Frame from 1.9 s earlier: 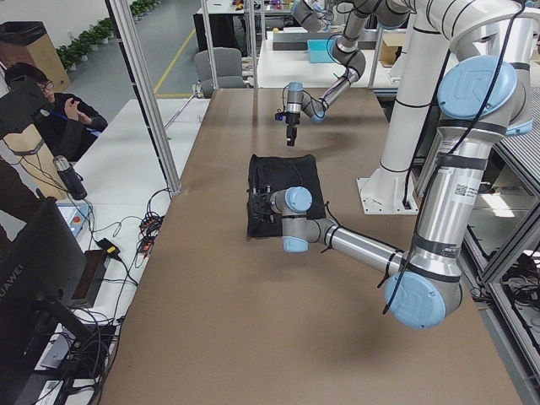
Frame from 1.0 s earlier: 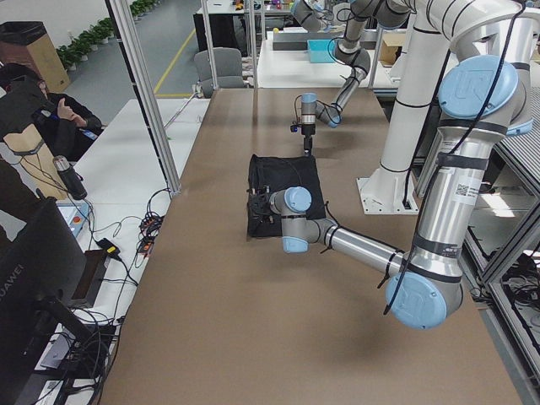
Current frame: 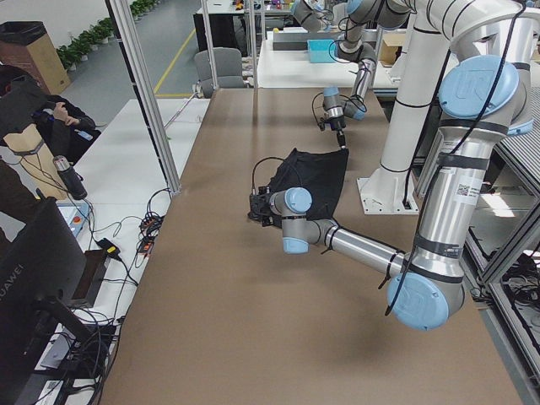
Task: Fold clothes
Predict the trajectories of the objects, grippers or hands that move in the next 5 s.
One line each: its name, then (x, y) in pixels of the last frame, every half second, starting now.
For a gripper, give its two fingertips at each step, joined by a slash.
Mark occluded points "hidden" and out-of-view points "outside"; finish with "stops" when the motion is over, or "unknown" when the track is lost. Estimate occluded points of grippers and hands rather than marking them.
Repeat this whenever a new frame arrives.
left gripper: (263, 225)/(271, 224) (264, 227)/(273, 225) (267, 228)/(276, 227) (287, 232)/(296, 231) (307, 237)/(315, 235) (318, 241)/(327, 239) (320, 245)/(329, 242) (324, 244)/(331, 243) (328, 237)/(332, 237) (322, 236)/(325, 236) (298, 222)/(301, 222)
right gripper: (342, 149)/(344, 149) (340, 148)/(343, 147) (337, 147)/(342, 146) (328, 143)/(332, 142) (318, 139)/(322, 139) (313, 137)/(316, 138) stops

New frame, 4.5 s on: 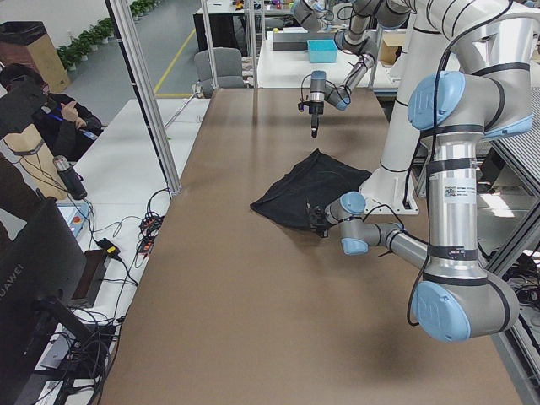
black garment: (311, 191) (304, 189) (291, 189) (282, 190) stops
left gripper: (321, 236)/(325, 236) (297, 221)/(300, 221) (260, 210)/(263, 211) (232, 202)/(236, 203) (226, 200)/(230, 201) (222, 201)/(228, 202) (219, 203)/(226, 204) (227, 208)/(234, 209) (229, 211)/(236, 212) stops
right gripper: (313, 137)/(316, 138) (313, 137)/(316, 138) (313, 137)/(316, 138) (312, 137)/(315, 138) (308, 137)/(311, 138) (300, 139)/(304, 140) (291, 141)/(295, 142) (262, 150)/(266, 152) (249, 159)/(254, 161) (239, 168)/(244, 170) (239, 169)/(243, 171)

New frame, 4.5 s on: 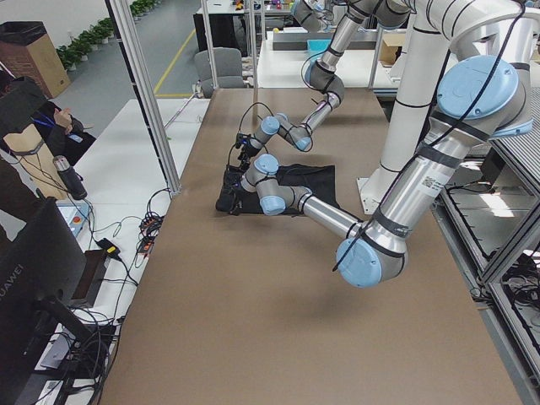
right gripper: (239, 169)/(244, 170) (239, 169)/(243, 171) (239, 170)/(242, 171) (239, 170)/(241, 171) (241, 169)/(243, 170) (243, 167)/(246, 168) (244, 165)/(248, 166) (243, 162)/(249, 164) (247, 155)/(251, 157) (254, 157)/(259, 159) (262, 160)/(267, 161)

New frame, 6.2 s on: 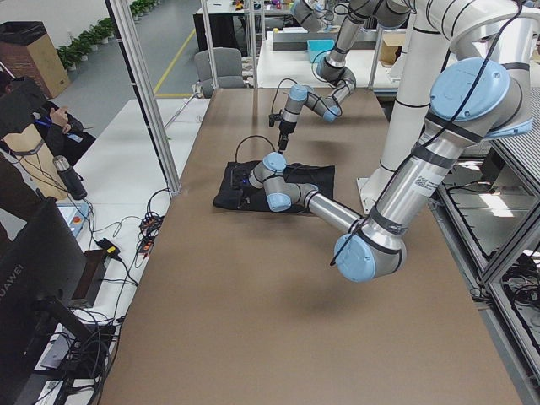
right gripper: (278, 153)/(283, 154) (282, 159)/(286, 160) (286, 165)/(290, 166) (290, 162)/(293, 163) (293, 157)/(296, 158) (296, 152)/(300, 153) (301, 156)/(305, 157) (312, 164)/(315, 165) (315, 169)/(318, 170) stops

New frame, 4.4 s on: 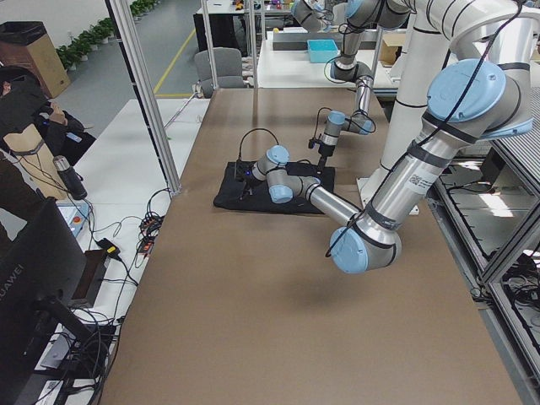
black garment: (277, 188) (276, 189) (276, 190) (276, 190) (275, 189) (274, 189) (273, 188) (272, 188) (275, 186) (285, 181) (294, 177)
left gripper: (240, 199)/(247, 197) (239, 197)/(246, 195) (239, 195)/(245, 193) (249, 197)/(256, 195) (280, 206)/(287, 204) (310, 215)/(318, 213) (327, 218)/(334, 217) (332, 216)/(337, 216) (337, 211)/(340, 211) (342, 200)/(346, 200) (348, 188)/(351, 188)
right gripper: (317, 173)/(320, 174) (317, 172)/(319, 173) (317, 170)/(319, 171) (316, 168)/(318, 169) (314, 166)/(316, 166) (311, 163)/(314, 163) (310, 161)/(313, 162) (309, 161)/(312, 162) (313, 159)/(316, 160) (324, 153)/(326, 153) (335, 147)/(337, 147)

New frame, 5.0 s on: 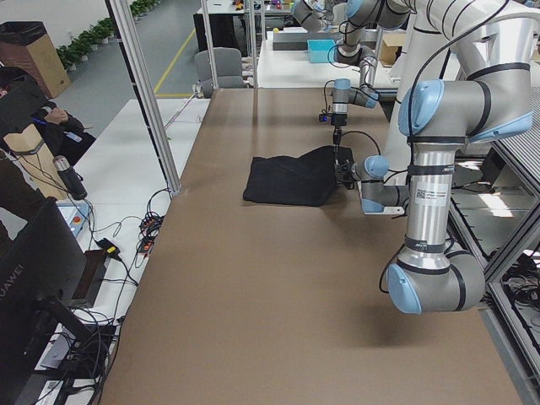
black garment: (294, 177) (289, 178) (285, 178) (281, 179) stops
left gripper: (348, 188)/(351, 188) (328, 187)/(331, 187) (308, 186)/(311, 186) (294, 186)/(298, 186) (285, 187)/(288, 187) (268, 183)/(274, 183) (255, 179)/(263, 179) (243, 193)/(250, 194) (224, 236)/(231, 239) (202, 297)/(208, 300) (191, 328)/(196, 332)
right gripper: (335, 147)/(337, 147) (319, 145)/(322, 145) (303, 143)/(306, 144) (291, 146)/(294, 147) (281, 151)/(284, 152) (279, 144)/(282, 146) (287, 142)/(293, 144) (286, 143)/(290, 144) (282, 124)/(286, 126) (280, 95)/(284, 96) (279, 79)/(283, 80)

